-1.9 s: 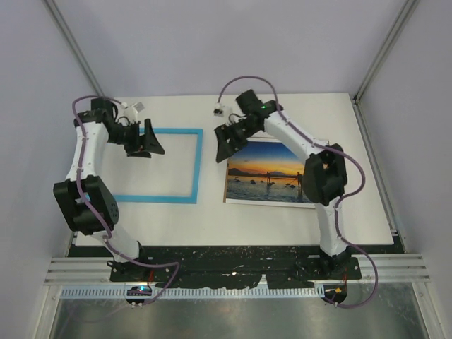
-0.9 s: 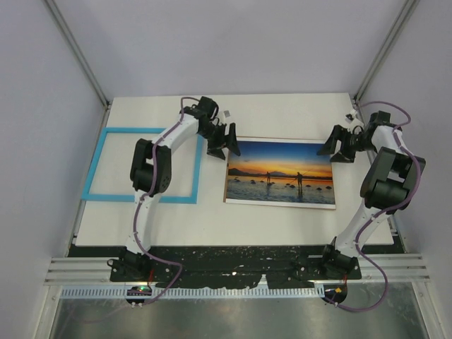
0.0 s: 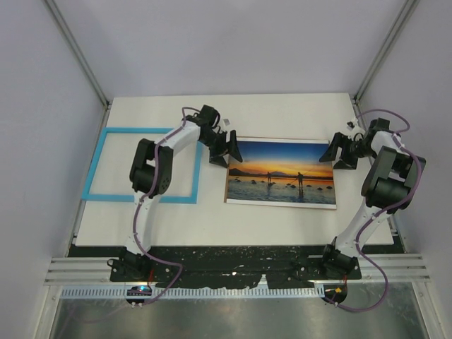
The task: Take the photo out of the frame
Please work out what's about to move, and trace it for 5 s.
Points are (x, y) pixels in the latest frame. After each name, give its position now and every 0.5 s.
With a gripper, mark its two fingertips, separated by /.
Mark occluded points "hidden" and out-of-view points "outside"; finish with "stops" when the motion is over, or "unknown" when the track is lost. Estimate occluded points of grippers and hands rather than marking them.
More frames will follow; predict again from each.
sunset photo: (280, 172) (281, 172) (281, 172) (282, 172) (282, 172) (282, 172) (283, 172) (286, 172) (289, 172) stops
robot's left gripper: (228, 166)/(242, 161) (229, 168)/(243, 163) (231, 169)/(244, 163) (229, 169)/(244, 164) (230, 170)/(245, 165) (229, 171)/(243, 166) (232, 173)/(246, 168) (235, 174)/(249, 168) (237, 174)/(251, 168) (238, 174)/(252, 168) (222, 161)/(236, 155)

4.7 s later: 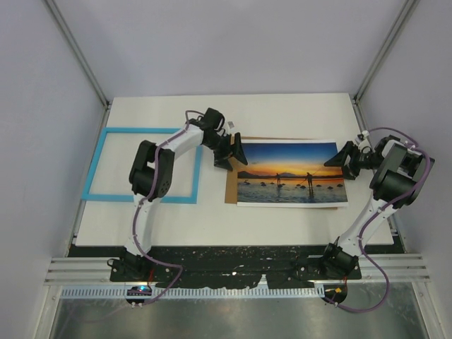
sunset photo: (290, 172) (290, 172) (288, 172) (287, 169) (284, 166) (284, 162) (283, 157) (285, 156) (285, 152) stops
brown backing board: (280, 171) (280, 171) (279, 171) (281, 168) (283, 166) (283, 162) (281, 156) (283, 155) (283, 151) (283, 147) (284, 147)
robot's left gripper: (233, 169)/(247, 163) (222, 165)/(235, 159) (227, 166)/(241, 161) (228, 167)/(241, 160) (229, 167)/(241, 159) (228, 166)/(238, 158) (228, 163)/(237, 154) (232, 159)/(236, 152) (234, 147)/(235, 144) (235, 141)/(234, 138) (235, 140)/(235, 138)
robot's right gripper: (325, 165)/(332, 174) (324, 164)/(330, 174) (322, 163)/(327, 173) (319, 160)/(321, 167) (316, 162)/(316, 164) (316, 158)/(316, 158) (316, 154)/(316, 155) (318, 154)/(318, 154) (320, 150)/(320, 151) (319, 151)/(318, 152) (317, 152)/(315, 159)

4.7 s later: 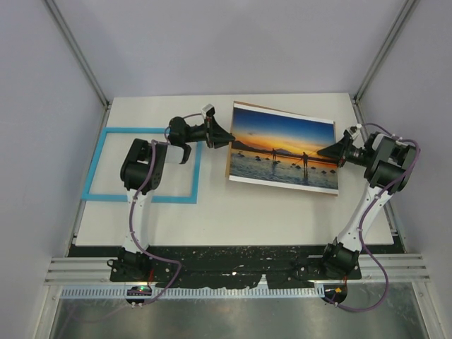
sunset photo: (286, 148) (286, 149) (285, 149) (285, 151) (284, 150) (278, 150) (275, 152) (276, 155) (272, 157) (255, 157) (240, 157)
brown backing board: (284, 147) (284, 148) (283, 148) (283, 150) (282, 149) (271, 146) (254, 144) (236, 143) (221, 143) (202, 142) (185, 142)
robot's left gripper: (235, 140)/(235, 138) (236, 140)/(235, 138) (235, 139)/(234, 137) (234, 138)/(234, 137) (231, 134)/(231, 133) (221, 123)/(221, 122) (205, 125)/(205, 124) (188, 130)/(188, 129) (175, 128)/(175, 128) (154, 130)/(154, 130) (135, 128)/(135, 127)
robot's right gripper: (318, 152)/(316, 157) (317, 152)/(315, 160) (317, 153)/(314, 162) (316, 155)/(313, 164) (316, 155)/(313, 164) (316, 155)/(313, 163) (317, 154)/(315, 159) (317, 163)/(317, 164) (325, 170)/(326, 171) (331, 172)/(335, 174) (332, 165)/(344, 167)

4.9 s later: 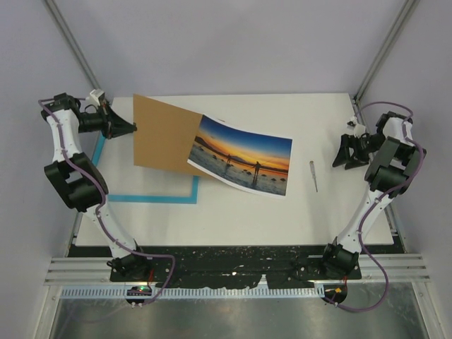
sunset photo: (242, 157) (233, 155) (225, 154) (223, 154) (222, 154) (222, 153) (222, 152) (223, 151) stops
brown backing board: (186, 142) (177, 142) (168, 141) (164, 141) (160, 141) stops
robot's left gripper: (136, 128)/(136, 128) (122, 126)/(122, 125) (118, 129)/(118, 129) (114, 131)/(114, 131) (110, 133)/(110, 132) stops
robot's right gripper: (333, 166)/(344, 168) (316, 144)/(330, 140) (261, 167)/(270, 154) (261, 185)/(268, 168) (273, 184)/(278, 164) (266, 188)/(268, 165) (220, 193)/(219, 172) (221, 182)/(221, 174) (239, 183)/(239, 183) (237, 190)/(237, 176) (221, 183)/(222, 169)

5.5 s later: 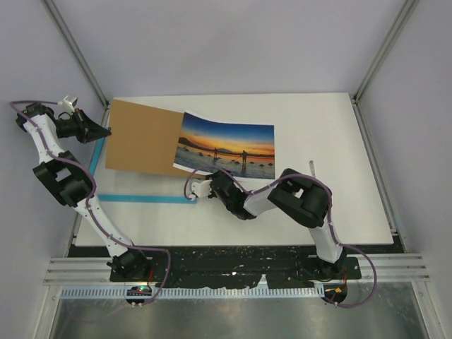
sunset photo: (226, 148) (246, 153) (259, 158) stops
brown backing board: (160, 141) (160, 140) (159, 140) (159, 140) (159, 139) (156, 143) (154, 146) (151, 149) (150, 152) (150, 156) (151, 163)
robot's left gripper: (109, 132)/(110, 132) (109, 132)/(109, 132) (109, 132)/(109, 132) (108, 131)/(108, 131) (107, 131)/(107, 131) (106, 137)/(106, 137) (100, 141)/(100, 141) (97, 144)/(97, 144) (94, 148)/(95, 147) (93, 153)/(96, 150) (97, 167)/(106, 159)
robot's right gripper: (222, 175)/(222, 169) (238, 174)/(238, 174) (258, 187)/(258, 182) (241, 197)/(242, 175) (210, 137)/(221, 128) (211, 131)/(219, 132) (206, 138)/(212, 143) (197, 144)/(202, 149) (199, 145)/(202, 153) (201, 148)/(203, 157) (202, 149)/(203, 158)

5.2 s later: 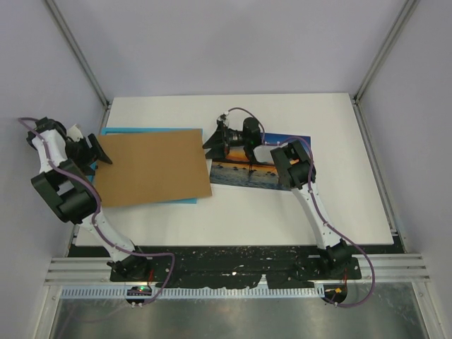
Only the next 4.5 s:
brown backing board: (152, 167) (154, 170) (156, 174) (150, 176) stops
robot's left gripper: (98, 173)/(112, 162) (95, 172)/(116, 160) (99, 170)/(122, 161) (92, 162)/(118, 155) (95, 156)/(121, 150) (101, 155)/(128, 151) (109, 161)/(135, 158) stops
robot's right gripper: (202, 150)/(204, 159) (202, 154)/(204, 163) (198, 161)/(207, 167) (186, 180)/(201, 177) (212, 181)/(224, 171) (268, 206)/(278, 197) (285, 212)/(296, 204) (291, 205)/(304, 194) (292, 197)/(304, 184) (296, 195)/(309, 183)

